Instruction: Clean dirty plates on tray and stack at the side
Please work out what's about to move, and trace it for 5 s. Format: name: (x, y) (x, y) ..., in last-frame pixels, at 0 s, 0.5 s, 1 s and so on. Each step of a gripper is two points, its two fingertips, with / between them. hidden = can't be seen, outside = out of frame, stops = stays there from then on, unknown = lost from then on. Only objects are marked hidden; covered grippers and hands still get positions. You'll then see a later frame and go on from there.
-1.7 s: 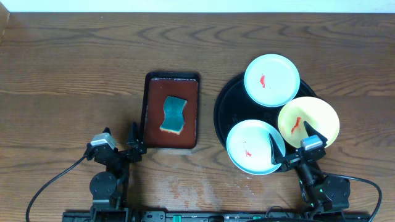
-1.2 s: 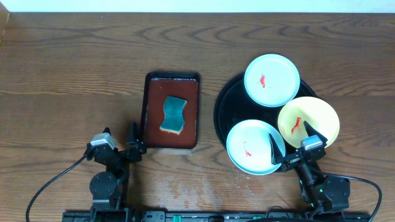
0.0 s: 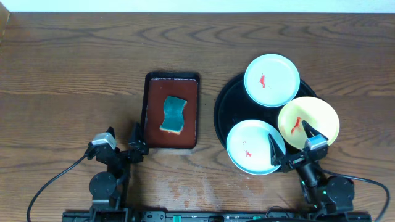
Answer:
green and yellow sponge: (173, 115) (173, 115) (173, 115) (173, 115) (173, 115) (174, 116) (174, 117) (174, 116) (173, 117) (194, 120) (215, 124)
light blue plate: (256, 147) (256, 147) (256, 147) (253, 142) (250, 126) (249, 125) (247, 128) stops
light blue plate: (272, 80) (272, 80) (272, 80) (272, 80) (276, 76) stops
robot's left gripper: (110, 129)/(134, 123) (110, 117)/(137, 109) (117, 118)/(144, 109) (119, 118)/(145, 110) (126, 118)/(152, 111) (145, 117)/(166, 114) (170, 122)/(174, 122) (165, 121)/(175, 121) (171, 118)/(172, 118) (182, 110)/(183, 110) (248, 116)/(249, 116)
robot's right gripper: (270, 134)/(301, 122) (273, 118)/(305, 108) (273, 138)/(296, 143) (277, 150)/(280, 151) (277, 125)/(277, 125) (273, 131)/(274, 131) (272, 130)/(275, 130) (275, 128)/(277, 129) (271, 128)/(275, 129) (271, 126)/(271, 126) (270, 125)/(270, 125)

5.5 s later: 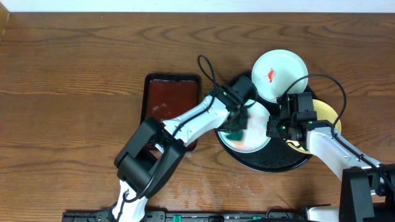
green and yellow sponge: (236, 127) (232, 120) (251, 126) (238, 124) (208, 116) (178, 120) (167, 125) stops
light blue plate: (244, 126) (242, 124) (243, 125) (243, 125) (243, 125) (244, 127) (251, 119) (252, 109) (248, 102) (253, 102) (254, 105)
robot's left gripper: (231, 125)/(233, 125) (230, 116)/(231, 116) (259, 131)/(260, 132) (229, 125)/(230, 125) (207, 115)/(208, 115) (169, 112)/(172, 112) (159, 113)/(176, 110) (146, 107)/(173, 101) stops
robot's right gripper: (270, 126)/(270, 126) (268, 127)/(268, 127) (269, 127)/(269, 127) (269, 127)/(269, 127) (266, 128)/(270, 128) (268, 128)/(268, 128) (281, 115)/(281, 115) (279, 106)/(279, 106) (272, 105)/(272, 105) (276, 105)/(276, 105) (276, 106)/(276, 106)

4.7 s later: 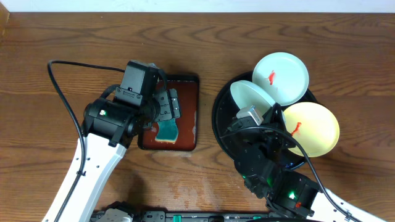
light blue plate: (255, 102) (254, 107) (266, 104) (304, 106) (353, 115) (358, 113) (357, 112) (362, 112) (366, 112) stops
light blue plate: (280, 78) (280, 78) (280, 78) (280, 78) (280, 78) (280, 78) (280, 78) (275, 78) (271, 77) stops
yellow plate: (309, 129) (309, 129) (309, 129) (309, 129) (309, 129) (309, 129) (308, 129) (305, 125) (279, 121) (262, 125) (257, 128)
robot's left gripper: (145, 107)/(174, 101) (145, 107)/(174, 101) (145, 107)/(174, 101) (145, 107)/(174, 101) (145, 107)/(174, 101) (145, 107)/(174, 101) (145, 107)/(174, 101) (145, 107)/(174, 101) (145, 107)/(174, 101) (145, 107)/(174, 101) (151, 118)/(173, 114)
robot's right gripper: (276, 105)/(276, 105) (277, 109)/(277, 109) (284, 110)/(284, 110) (376, 113)/(376, 113) (384, 134)/(384, 134) (374, 110)/(381, 120) (338, 123)/(353, 133) (332, 136)/(332, 136) (309, 126)/(309, 126) (281, 131)/(286, 133) (288, 107)/(298, 108)

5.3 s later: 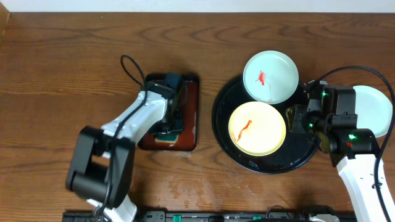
green and yellow sponge: (167, 125) (168, 126) (169, 126) (169, 127) (169, 128) (181, 122) (213, 108) (248, 124) (241, 124) (237, 122) (235, 120)
yellow plate: (257, 128) (257, 128) (257, 128) (257, 128) (257, 128) (257, 128) (256, 128) (254, 127) (252, 126) stops
robot's left gripper: (162, 134)/(172, 132) (164, 129)/(176, 128) (162, 119)/(172, 118) (165, 122)/(166, 122) (160, 125)/(172, 124) (166, 122)/(167, 122) (210, 99)/(212, 99) (255, 121)/(256, 121) (228, 119)/(230, 119) (252, 111)/(254, 112) (253, 127)/(254, 127)
robot's right gripper: (287, 111)/(298, 112) (287, 111)/(298, 112) (288, 117)/(300, 118) (285, 122)/(295, 124) (281, 121)/(293, 124) (282, 120)/(289, 121) (279, 125)/(279, 125) (277, 125)/(277, 125) stops

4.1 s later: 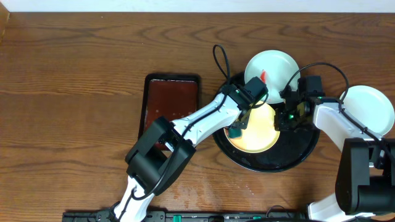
green and yellow sponge: (238, 123) (236, 121) (235, 120) (236, 120) (249, 122) (255, 128) (237, 120) (231, 118) (246, 118) (240, 115) (229, 110)
yellow plate: (252, 126) (251, 125) (250, 124) (249, 124) (248, 124) (248, 123) (247, 123) stops
robot's left gripper: (227, 118)/(228, 118) (259, 114)/(260, 114) (244, 126)/(245, 126) (223, 113)/(225, 113) (255, 115)/(257, 115) (257, 126)/(258, 126) (224, 117)/(226, 117) (219, 112)/(220, 113) (245, 111)/(246, 111) (248, 125)/(250, 125) (217, 108)/(218, 108)

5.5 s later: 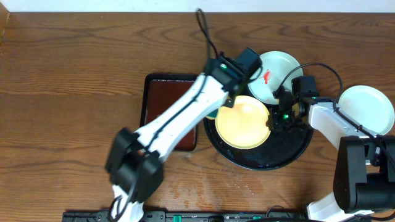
green and yellow sponge: (218, 105) (201, 111) (184, 116) (173, 119) stops
yellow plate: (243, 122) (246, 119) (248, 116) (249, 113) (246, 110) (247, 109) (251, 109) (253, 109) (260, 107) (302, 101) (362, 99)
robot's left gripper: (207, 92)/(208, 93) (173, 106)/(174, 107) (167, 107)/(177, 107) (159, 103)/(174, 102) (142, 107)/(172, 105) stops
robot's right gripper: (268, 124)/(268, 124) (273, 125)/(273, 125) (287, 108)/(287, 108) (273, 110)/(273, 110) (266, 110)/(266, 110) (271, 108)/(271, 108) (271, 107)/(271, 107) (271, 107)/(271, 107) (271, 106)/(271, 106) (317, 101)/(317, 101) outside

